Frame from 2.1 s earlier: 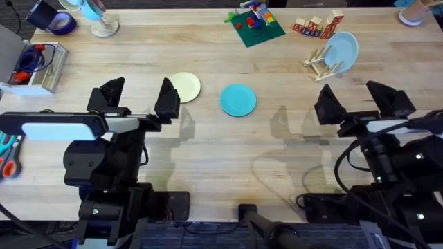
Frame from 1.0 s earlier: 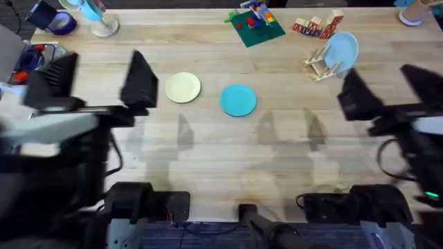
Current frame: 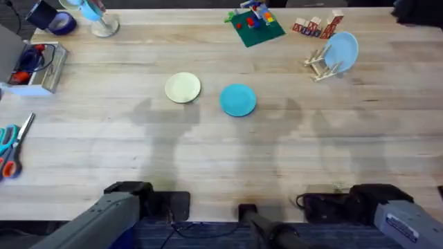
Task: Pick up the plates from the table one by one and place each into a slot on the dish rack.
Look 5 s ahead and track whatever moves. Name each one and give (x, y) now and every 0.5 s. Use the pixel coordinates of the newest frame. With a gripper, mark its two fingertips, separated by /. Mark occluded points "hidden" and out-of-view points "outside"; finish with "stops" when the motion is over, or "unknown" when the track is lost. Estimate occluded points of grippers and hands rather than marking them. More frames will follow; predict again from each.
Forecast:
robot's left gripper: outside outside outside (151, 12)/(152, 12) (188, 57)/(188, 57) (210, 82)/(210, 82) (221, 91)/(221, 91) (224, 96)/(224, 96) stops
robot's right gripper: (402, 8)/outside (374, 11)/(425, 14) (375, 9)/(426, 12) (375, 9)/(427, 12) (375, 9)/(427, 12) (375, 9)/(427, 12) (374, 9)/(427, 12) (375, 9)/(427, 12) (374, 9)/(427, 12) (356, 17)/(400, 27) (287, 51)/(317, 58)

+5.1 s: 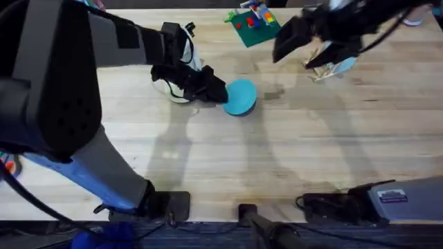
teal plate: (239, 97) (239, 97) (239, 97) (239, 97) (239, 97) (239, 97) (239, 96) (240, 93) (257, 82) (301, 57) (347, 42)
robot's left gripper: (225, 99)/(225, 99) (225, 99)/(225, 99) (225, 99)/(225, 99) (225, 99)/(225, 99) (225, 99)/(225, 99) (225, 99)/(225, 99) (225, 99)/(225, 99) (225, 98)/(225, 98) (217, 84)/(217, 84) (196, 61)/(196, 61) (177, 63)/(178, 63)
robot's right gripper: (277, 59)/(307, 65) (249, 82)/(276, 84) (241, 90)/(266, 93) (239, 94)/(264, 97) (233, 92)/(257, 95) (232, 94)/(256, 97) (239, 97)/(248, 99) (241, 96)/(241, 96) (258, 82)/(259, 82) (305, 56)/(305, 56) (350, 44)/(350, 44)

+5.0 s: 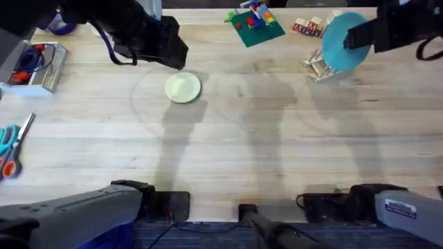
teal plate: (347, 42) (366, 40) (372, 39) (374, 36) (375, 33) (366, 35) (361, 35) (358, 37) (356, 38) (353, 40) (350, 41)
robot's left gripper: (177, 63)/(178, 63) (158, 61)/(194, 66) (150, 92)/(188, 96) (142, 113)/(182, 118) stops
robot's right gripper: (350, 44)/(350, 44) (369, 43)/(369, 43) (376, 42)/(376, 42) (377, 38)/(377, 38) (381, 35)/(381, 35) (370, 36)/(370, 36) (365, 37)/(365, 37) (362, 37)/(362, 37) (359, 39)/(359, 39) stops

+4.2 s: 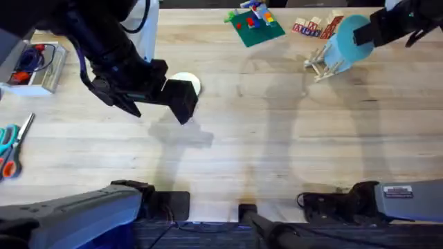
teal plate: (355, 39) (352, 40) (349, 41) (343, 45) (342, 48) (340, 52) stops
robot's right gripper: (360, 39)/(360, 39) (356, 41)/(356, 41) (353, 42)/(353, 42) (348, 46)/(348, 46) (345, 48)/(346, 47) (343, 48)/(349, 46) (345, 45)/(350, 42) (365, 21)/(382, 14) (385, 31)/(425, 16) (379, 47)/(430, 31) (379, 47)/(430, 31)

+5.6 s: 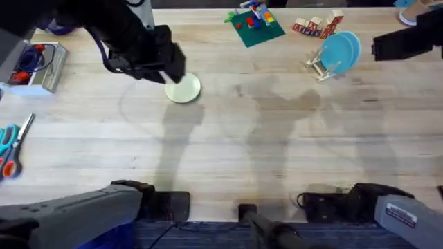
cream plate: (183, 87) (183, 87) (183, 87) (183, 87) (183, 87) (183, 87) (183, 87) (183, 86) (184, 85) (186, 82) (189, 80)
robot's left gripper: (166, 78)/(175, 77) (177, 72)/(177, 72) (161, 66)/(161, 66) (170, 75)/(170, 75) (174, 80)/(174, 80) (165, 79)/(165, 79) (168, 83)/(168, 83) (172, 86)/(172, 86) (172, 84)/(172, 84) (174, 82)/(174, 82) (178, 82)/(178, 82)
robot's right gripper: (379, 47)/(430, 31) (378, 47)/(430, 31) (378, 47)/(431, 31) (378, 47)/(431, 31) (378, 47)/(431, 31) (378, 47)/(431, 31) (378, 47)/(431, 31) (378, 47)/(431, 31) (378, 47)/(431, 31) (373, 47)/(424, 31) (355, 41)/(396, 31)

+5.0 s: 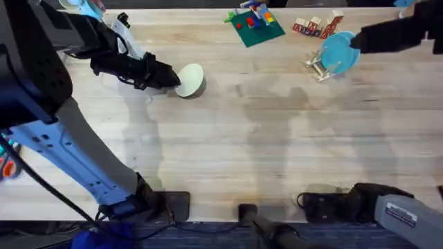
robot's right gripper: (355, 41)/(396, 31) (281, 38)/(306, 37) (225, 50)/(250, 56) (198, 67)/(222, 76) (193, 65)/(218, 75) (188, 65)/(212, 76) (185, 68)/(209, 79) (183, 67)/(206, 79) (187, 68)/(205, 79) (196, 76)/(197, 77) (196, 76)/(196, 76)

